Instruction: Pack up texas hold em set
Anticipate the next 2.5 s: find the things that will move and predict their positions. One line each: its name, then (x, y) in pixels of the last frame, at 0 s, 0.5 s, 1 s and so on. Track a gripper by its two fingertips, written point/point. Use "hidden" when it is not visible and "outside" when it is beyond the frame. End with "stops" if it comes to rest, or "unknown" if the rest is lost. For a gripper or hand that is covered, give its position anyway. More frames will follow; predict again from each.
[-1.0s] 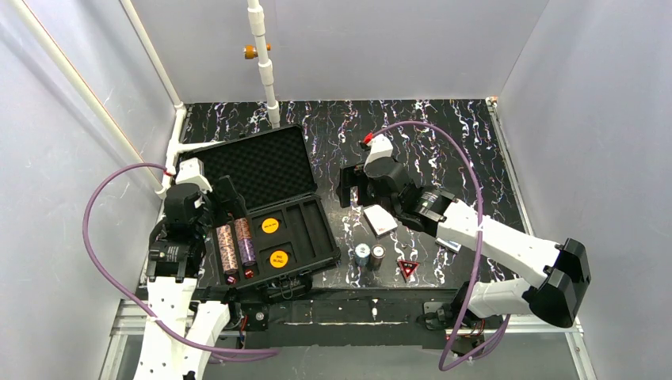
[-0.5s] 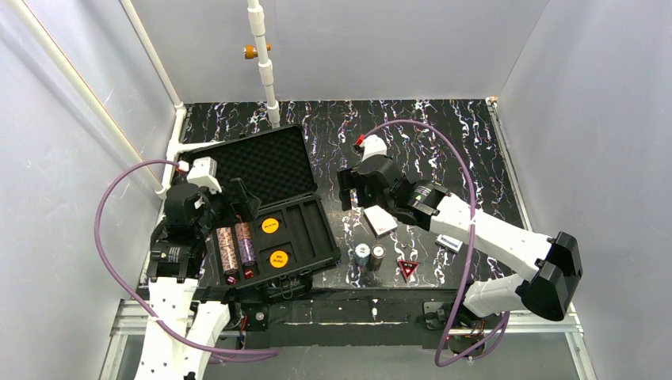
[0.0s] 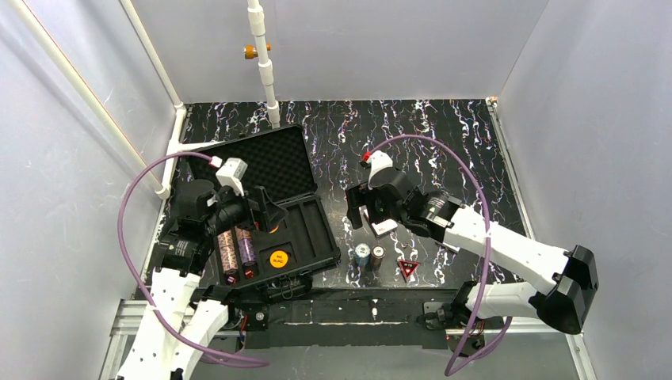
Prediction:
robot's right gripper: (348, 214)/(377, 203) (357, 227)/(385, 216) (371, 244)/(401, 237) (373, 242)/(403, 236) (369, 225)/(398, 216) (370, 227)/(397, 218)

